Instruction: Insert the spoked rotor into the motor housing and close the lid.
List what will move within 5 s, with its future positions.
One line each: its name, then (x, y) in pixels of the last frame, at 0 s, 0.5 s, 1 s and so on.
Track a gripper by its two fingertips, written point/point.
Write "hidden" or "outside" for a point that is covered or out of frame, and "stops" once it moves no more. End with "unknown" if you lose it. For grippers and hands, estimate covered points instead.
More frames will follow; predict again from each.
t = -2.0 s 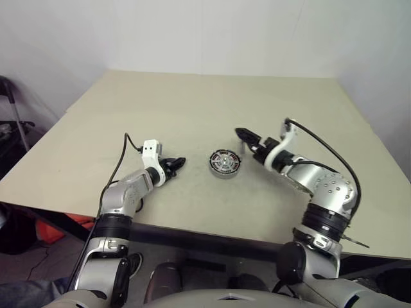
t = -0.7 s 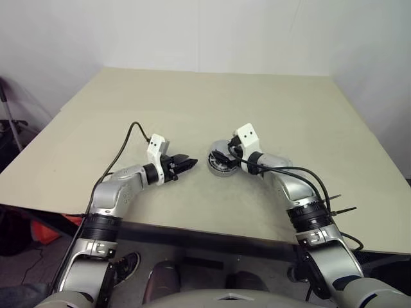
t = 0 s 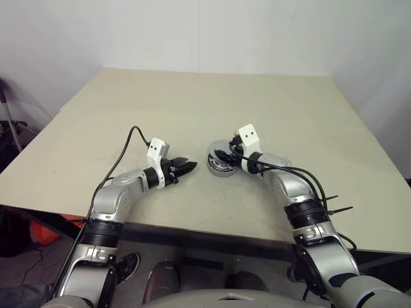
round gray lid: (222, 151) (225, 156) (225, 160) (222, 158) (223, 161) (224, 164) (225, 164) stops
round metal motor housing: (223, 162) (225, 164) (224, 166) (222, 167) (224, 168) (225, 169) stops
right gripper: (215, 151)/(228, 143) (218, 155)/(232, 147) (218, 160)/(231, 150) (215, 160)/(228, 149) (216, 164)/(229, 151) (217, 166)/(230, 152) stops

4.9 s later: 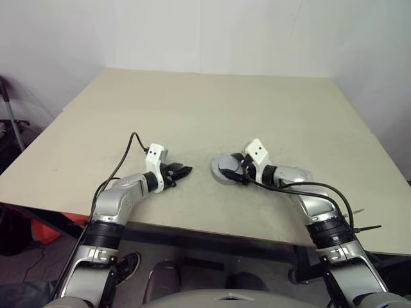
round gray lid: (227, 167) (226, 167) (227, 168) (229, 168) (232, 170) (234, 170) (229, 166) (225, 160) (220, 151) (215, 143) (210, 144)
round metal motor housing: (227, 170) (227, 170) (227, 171) (229, 172) (232, 174) (234, 174) (229, 170) (225, 164) (220, 155) (215, 147) (210, 147)
left gripper: (193, 167)/(184, 164) (207, 153)/(200, 153) (221, 158)/(215, 157) (222, 159)/(215, 159) (225, 160)/(218, 160) (225, 161)/(219, 161) (218, 161)/(213, 163) (208, 155)/(206, 159) (193, 140)/(193, 149) (178, 124)/(181, 138) (187, 123)/(190, 139)
right gripper: (219, 169)/(231, 154) (218, 169)/(231, 155) (218, 171)/(231, 156) (221, 168)/(235, 154) (232, 159)/(246, 151) (248, 170)/(251, 175) (222, 165)/(225, 172) (209, 158)/(213, 168) (206, 151)/(210, 162) (202, 144)/(206, 156) (199, 147)/(203, 157)

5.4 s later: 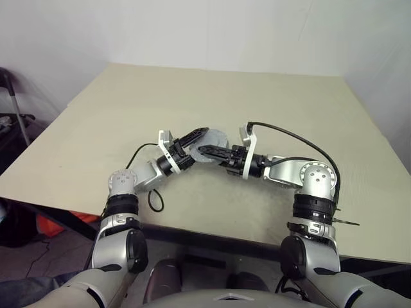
round gray lid: (209, 144) (209, 142) (207, 143) (203, 145) (200, 146) (198, 152) (190, 149) (160, 145) (133, 148) (131, 149) hidden
round metal motor housing: (209, 148) (209, 146) (207, 147) (203, 149) (200, 150) (198, 156) (190, 153) (161, 148) (134, 151) (131, 152) hidden
left gripper: (209, 128)/(207, 145) (207, 130)/(206, 145) (205, 133)/(204, 146) (200, 134)/(200, 148) (197, 135)/(197, 150) (195, 140)/(195, 154) (187, 137)/(188, 151) (154, 135)/(157, 148) (125, 139)/(130, 151) (129, 132)/(122, 140) (170, 141)/(155, 137)
right gripper: (198, 149)/(202, 158) (197, 147)/(201, 157) (194, 145)/(199, 157) (188, 147)/(194, 158) (184, 148)/(190, 160) (203, 147)/(208, 153) (215, 142)/(218, 147) (219, 140)/(222, 145) (221, 142)/(224, 147) (228, 144)/(232, 147) (245, 155)/(250, 153)

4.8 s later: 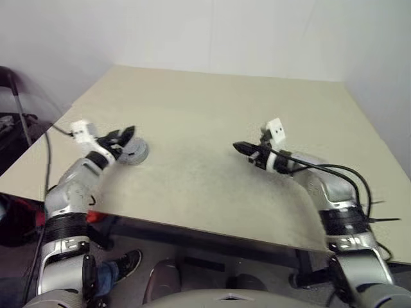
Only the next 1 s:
round gray lid: (132, 149) (125, 151) (125, 152)
left gripper: (135, 126)/(120, 130) (187, 153)/(172, 146) (197, 166)/(185, 155)
right gripper: (232, 144)/(238, 148) (250, 157)/(260, 147) (251, 171)/(263, 154)

